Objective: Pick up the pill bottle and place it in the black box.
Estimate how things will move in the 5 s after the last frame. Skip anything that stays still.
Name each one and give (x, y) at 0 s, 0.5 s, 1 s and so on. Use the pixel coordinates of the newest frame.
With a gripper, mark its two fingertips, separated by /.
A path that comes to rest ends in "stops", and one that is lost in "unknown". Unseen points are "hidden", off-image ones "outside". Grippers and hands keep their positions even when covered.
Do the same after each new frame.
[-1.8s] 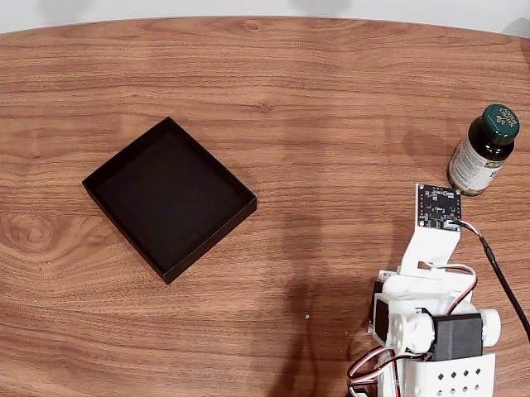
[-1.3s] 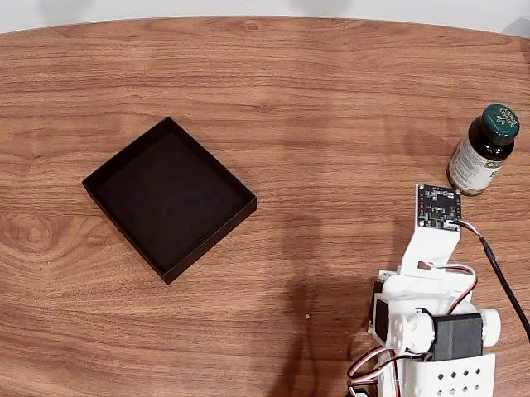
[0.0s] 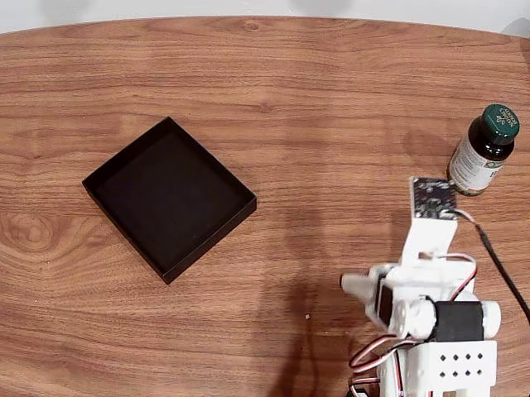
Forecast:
green-capped pill bottle: (482, 151) (482, 151) (482, 151) (482, 151) (482, 151) (482, 149) (484, 139) (485, 129) (479, 127) (465, 123) (391, 133)
gripper: (475, 53)/(421, 51) outside/(475, 31) outside/(501, 15) outside/(514, 10) outside/(528, 13) outside/(515, 26) outside/(502, 38) outside/(514, 42) outside/(514, 50) outside/(509, 46) (498, 77)/(436, 57)

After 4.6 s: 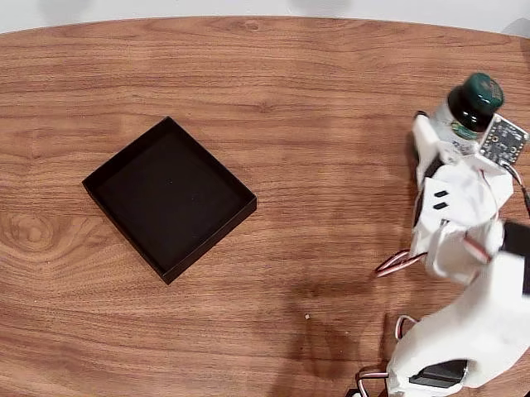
green-capped pill bottle: (461, 122) (373, 136) (313, 142) (252, 148) (207, 154) (188, 162) (182, 157) (173, 157) (171, 158) (175, 155) (191, 143)
shallow black box: (170, 198) (170, 198) (170, 198) (170, 198) (170, 198) (170, 198) (163, 197) (161, 196) (161, 196) (163, 194) (171, 188)
gripper: outside/(500, 42) (478, 86)/(413, 70) (418, 96)/(344, 93) (339, 84)/(274, 92) (290, 111)/(226, 127) (272, 128)/(214, 147) (282, 149)/(224, 165) (285, 154)/(209, 173) (284, 154)/(203, 176) (267, 88)/(189, 114) (303, 39)/(224, 59)

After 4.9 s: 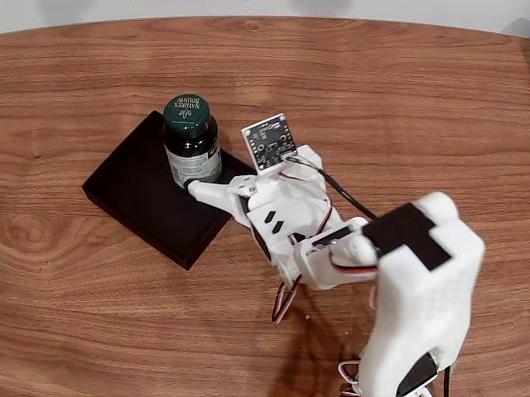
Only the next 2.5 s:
gripper: (292, 44)/(215, 66) (350, 40)/(262, 58) (412, 2)/(359, 5) (438, 0)/(398, 2) (459, 36)/(416, 36) (450, 48)/(420, 50)

